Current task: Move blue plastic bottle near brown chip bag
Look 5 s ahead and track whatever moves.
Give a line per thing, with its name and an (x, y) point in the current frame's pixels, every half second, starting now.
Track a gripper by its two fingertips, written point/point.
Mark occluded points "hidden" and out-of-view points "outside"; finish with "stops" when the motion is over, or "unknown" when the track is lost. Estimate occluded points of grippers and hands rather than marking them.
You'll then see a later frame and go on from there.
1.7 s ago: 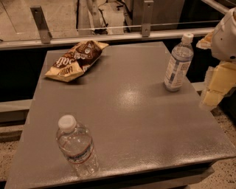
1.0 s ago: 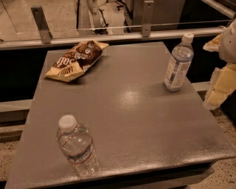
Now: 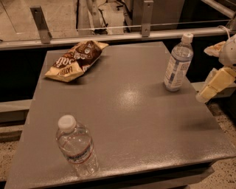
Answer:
blue-labelled plastic bottle: (179, 65) (179, 65) (179, 65) (179, 65) (179, 63) (183, 58) (192, 50) (190, 49) (176, 41) (157, 37) (140, 37)
robot gripper with yellow fingers: (199, 99)/(205, 51) (194, 93)/(205, 49) (187, 87)/(201, 48) (179, 83)/(192, 52) (176, 76)/(185, 56) (178, 69)/(184, 58) (187, 62)/(192, 51) (184, 61)/(190, 50) (171, 54)/(177, 43) (153, 50)/(159, 39) (136, 48)/(141, 38)

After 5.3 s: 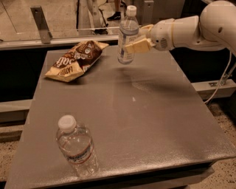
blue-labelled plastic bottle: (128, 37) (119, 40) (115, 44) (111, 46) (107, 49) (104, 49) (100, 48) (101, 52) (101, 62) (101, 69) (101, 69)
robot gripper with yellow fingers: (124, 48)/(129, 38) (115, 50)/(121, 40) (111, 54)/(115, 43) (107, 56)/(112, 45) (104, 58)/(108, 47) (101, 59)/(105, 48) (98, 58)/(103, 48) (100, 63)/(105, 46) (101, 69)/(111, 43) (107, 71)/(122, 39) (124, 64)/(140, 30)

